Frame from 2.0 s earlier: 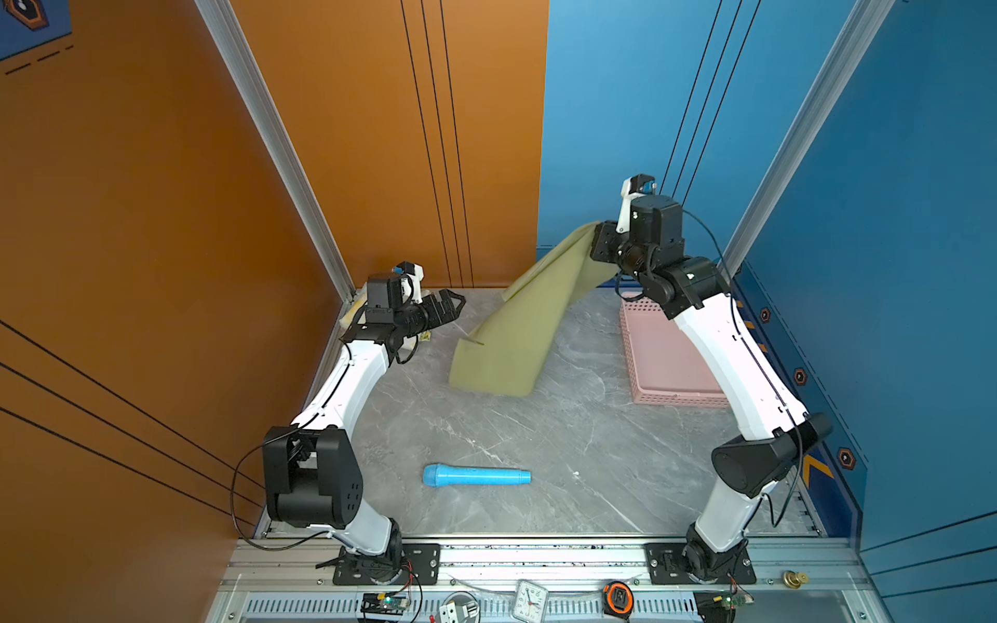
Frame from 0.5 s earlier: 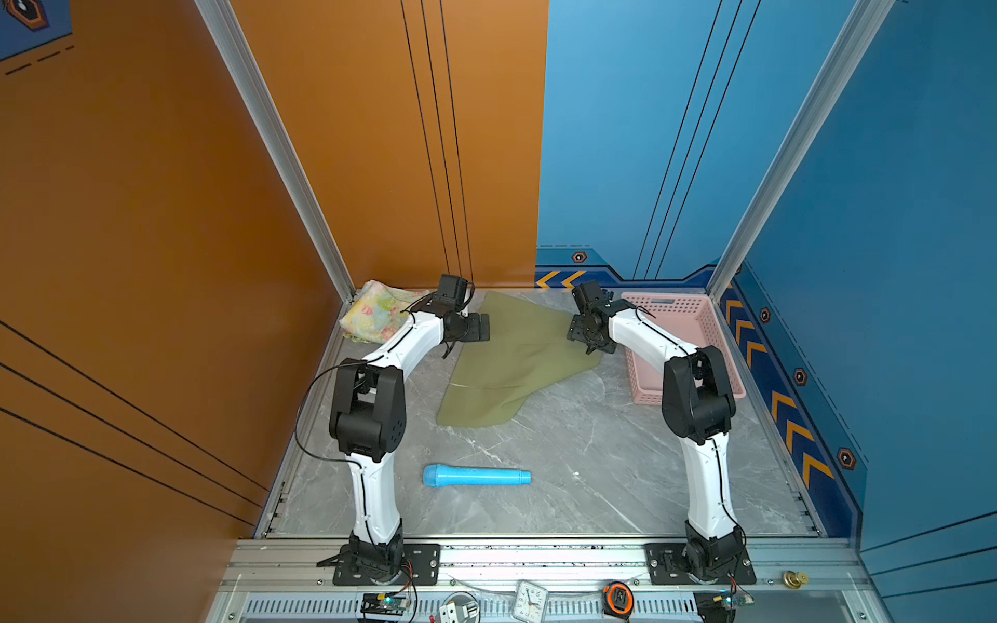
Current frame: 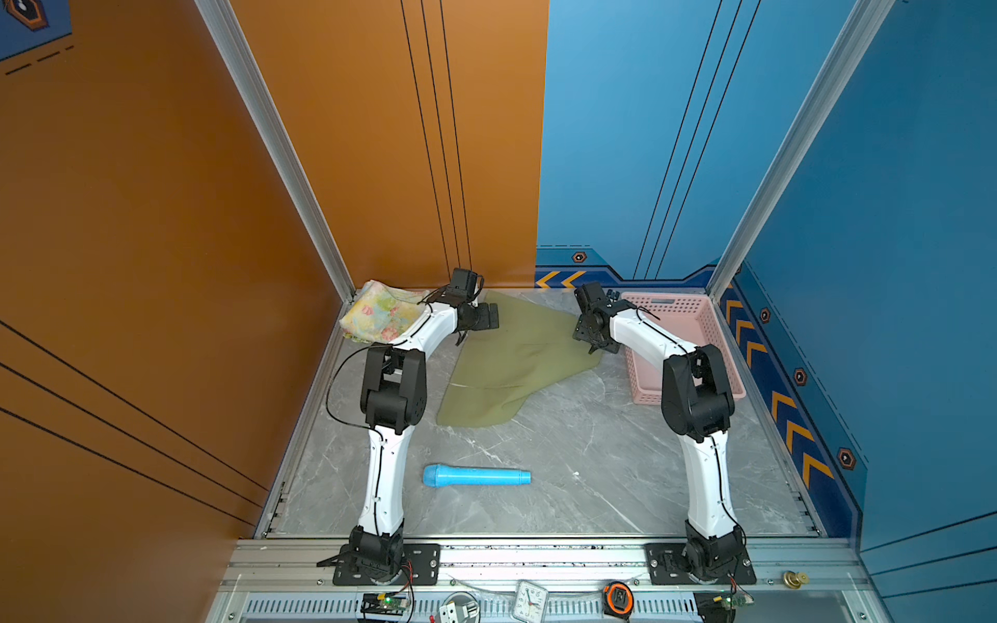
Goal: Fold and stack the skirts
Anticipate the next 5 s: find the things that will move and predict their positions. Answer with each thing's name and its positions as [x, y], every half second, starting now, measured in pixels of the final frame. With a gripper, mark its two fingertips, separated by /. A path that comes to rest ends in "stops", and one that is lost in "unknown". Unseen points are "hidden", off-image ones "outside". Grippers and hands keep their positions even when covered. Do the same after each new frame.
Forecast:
olive green skirt: [509, 357] [509, 357] [547, 323] [550, 324] [533, 343] stops
robot's left gripper: [465, 323]/[496, 319] [466, 327]/[496, 323] [454, 312]/[484, 303] [432, 312]/[461, 297] [400, 335]/[429, 316] [433, 349]/[466, 338] [434, 356]/[469, 349] [447, 371]/[472, 372] [457, 379]/[483, 382] [470, 374]/[482, 374] [478, 371]/[479, 371]
robot's right gripper: [585, 333]/[610, 342] [585, 343]/[601, 348] [582, 284]/[582, 284] [519, 246]/[520, 246] [493, 330]/[525, 317] [555, 384]/[586, 382] [554, 404]/[578, 401] [567, 400]/[568, 400] stops

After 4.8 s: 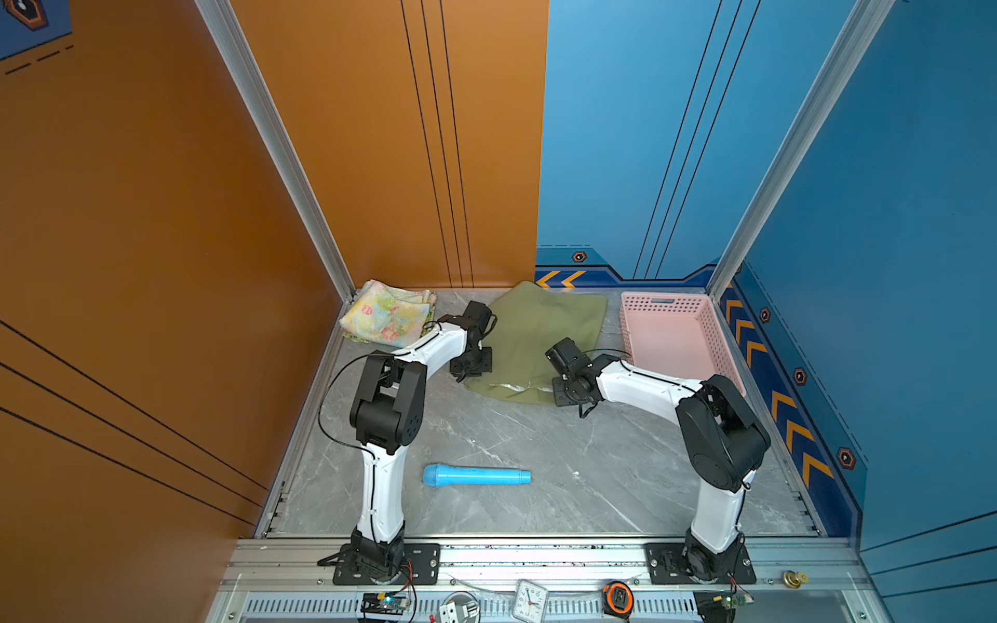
olive green skirt: [533, 343] [541, 338] [547, 334] [543, 328] [533, 321] [533, 320] [533, 319] [532, 319] [532, 317] [531, 316] [525, 300]
robot's left gripper: [477, 374]/[478, 374] [486, 338]/[486, 338] [501, 311]/[501, 311] [509, 280]/[510, 280] [529, 248]/[529, 248] [538, 242]/[539, 242] [537, 243]/[537, 242] [538, 244]/[538, 244] [536, 246]/[536, 246] [484, 248]/[484, 247] [454, 247]/[454, 246]
robot's right gripper: [569, 394]/[569, 394] [564, 395]/[588, 391] [559, 394]/[589, 396] [554, 393]/[575, 404] [532, 376]/[537, 397] [549, 370]/[547, 389] [561, 362]/[571, 377] [540, 387]/[567, 385] [541, 368]/[544, 367] [593, 325]/[594, 325] [576, 265]/[577, 265]

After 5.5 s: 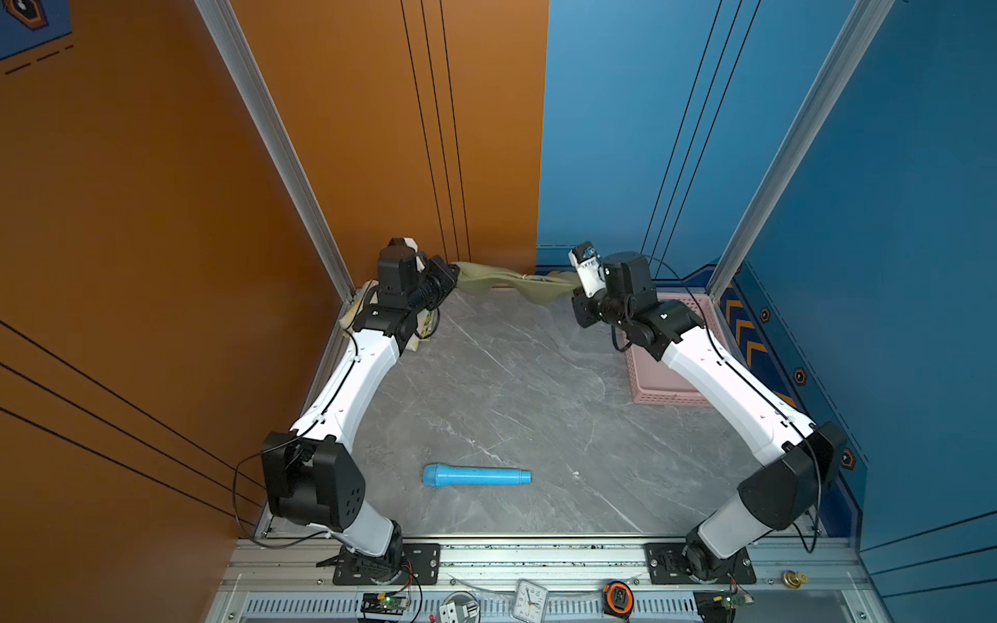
olive green skirt: [519, 283] [533, 331] [539, 346] [539, 346] [539, 345] [532, 342] [514, 341] [502, 345] [504, 343] [506, 343] [512, 349]
robot's left gripper: [458, 268]/[459, 268] [442, 395]/[467, 375] [455, 387]/[482, 378] [461, 384]/[481, 380] [469, 385]/[469, 385] [472, 402]/[472, 402] [467, 410]/[467, 410] [459, 418]/[459, 418] [465, 372]/[467, 372] [462, 384]/[462, 384] [488, 400]/[488, 400]
robot's right gripper: [574, 291]/[576, 290] [579, 385]/[613, 378] [577, 396]/[599, 402] [585, 398]/[600, 404] [591, 396]/[592, 396] [590, 371]/[590, 371] [489, 342]/[489, 342] [517, 357]/[545, 360] [553, 349]/[574, 365] [558, 338]/[573, 357] [562, 338]/[575, 358]

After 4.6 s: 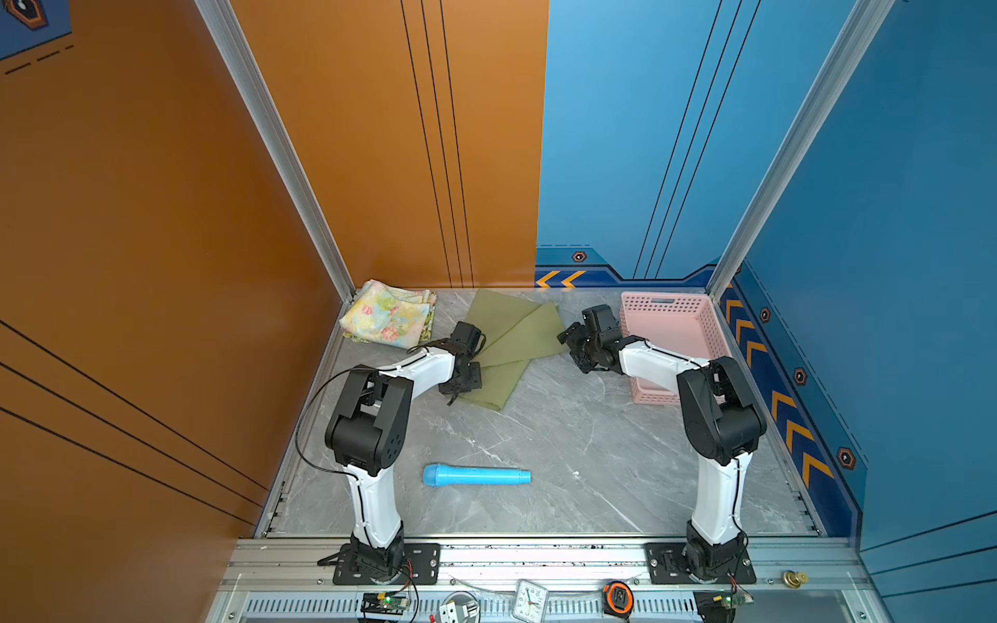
olive green skirt: [506, 343] [512, 351] [510, 362] [508, 369] [506, 373] [511, 367] [519, 366] stops
robot's left gripper: [466, 387]/[466, 387] [489, 405]/[489, 405] [494, 419]/[494, 419] [493, 425]/[493, 425] [493, 425]/[493, 425] [518, 419]/[519, 419] [508, 391]/[543, 395] [432, 359]/[466, 349] [432, 369]/[466, 357] [424, 372]/[455, 358] [424, 371]/[456, 357]
robot's right gripper: [559, 337]/[574, 357] [562, 339]/[575, 358] [563, 348]/[571, 362] [553, 338]/[553, 338] [480, 283]/[495, 299] [588, 294]/[607, 315] [628, 298]/[658, 320] [563, 352]/[598, 362] [506, 364]/[531, 363] [484, 351]/[501, 348] [494, 347]/[495, 347]

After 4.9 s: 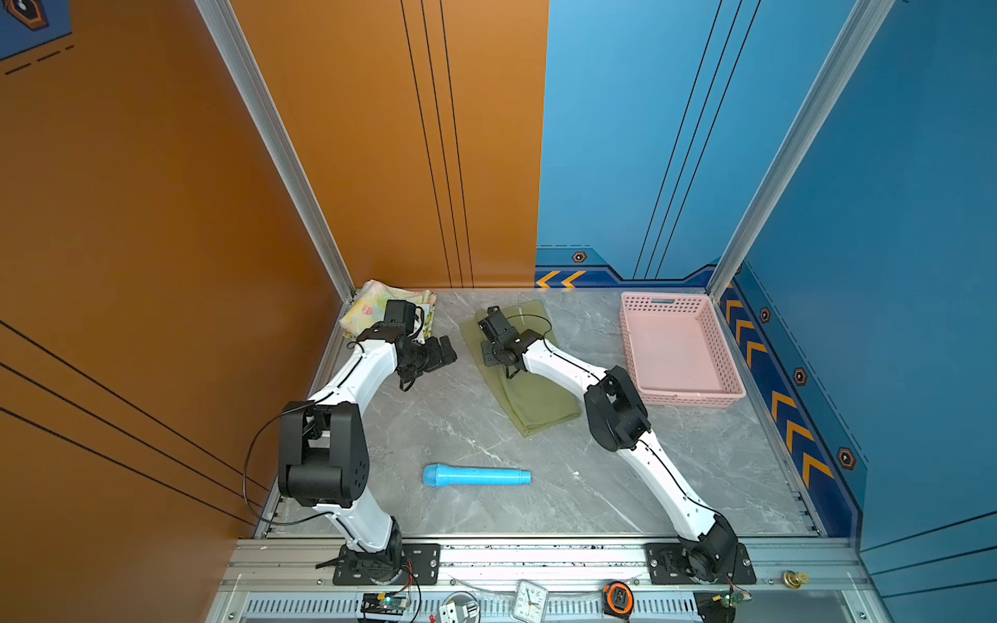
robot's left gripper: [424, 371]/[456, 357] [424, 371]/[455, 357] [423, 371]/[455, 357] [422, 374]/[453, 360] [461, 357]/[491, 355] [477, 363]/[489, 364] [481, 369]/[486, 370] [502, 389]/[525, 387] [445, 382]/[467, 373] [430, 387]/[446, 380] [436, 386]/[439, 385]
robot's right gripper: [495, 350]/[495, 349] [491, 343]/[491, 343] [474, 347]/[474, 346] [493, 354]/[517, 352] [546, 368]/[568, 370] [543, 403]/[558, 402] [553, 386]/[561, 387] [559, 337]/[584, 340] [561, 379]/[588, 380] [580, 382]/[606, 385] [583, 386]/[598, 389]

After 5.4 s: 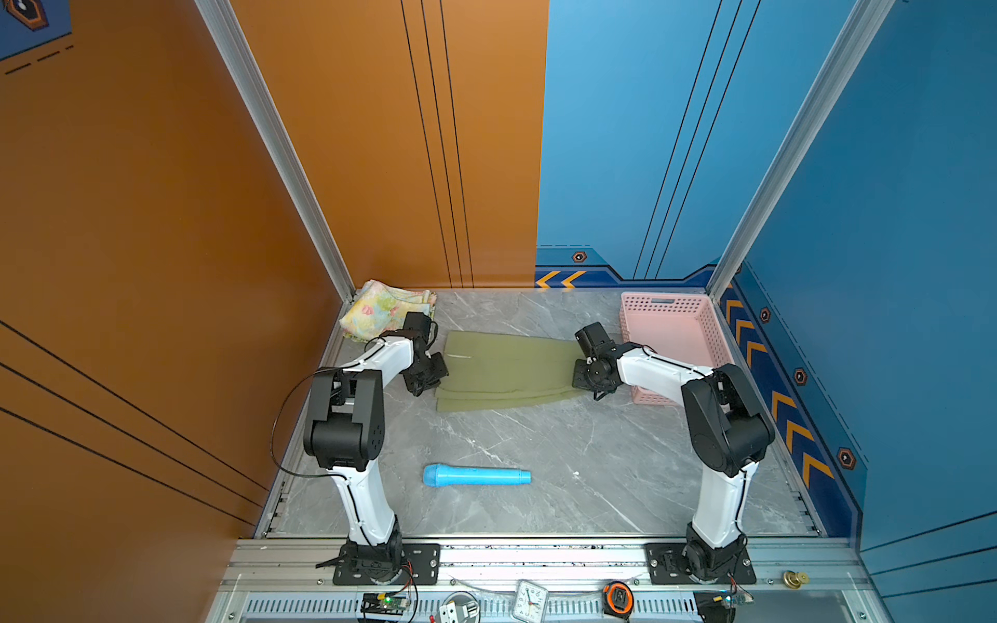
robot's left gripper: [438, 384]/[438, 384] [438, 371]/[439, 371] [444, 399]/[444, 399] [442, 388]/[442, 388] [443, 389]/[443, 389] [448, 410]/[449, 410] [443, 385]/[443, 384] [442, 421]/[449, 418] [427, 387]/[453, 376] [444, 389]/[469, 382] [450, 393]/[459, 390]
robot's right gripper: [585, 383]/[585, 383] [582, 359]/[583, 359] [583, 380]/[584, 380] [589, 374]/[590, 374] [596, 371]/[597, 371] [597, 385]/[598, 385] [599, 363]/[600, 363] [594, 395]/[605, 396] [594, 384]/[615, 391] [590, 390]/[602, 395] [595, 392]/[595, 393]

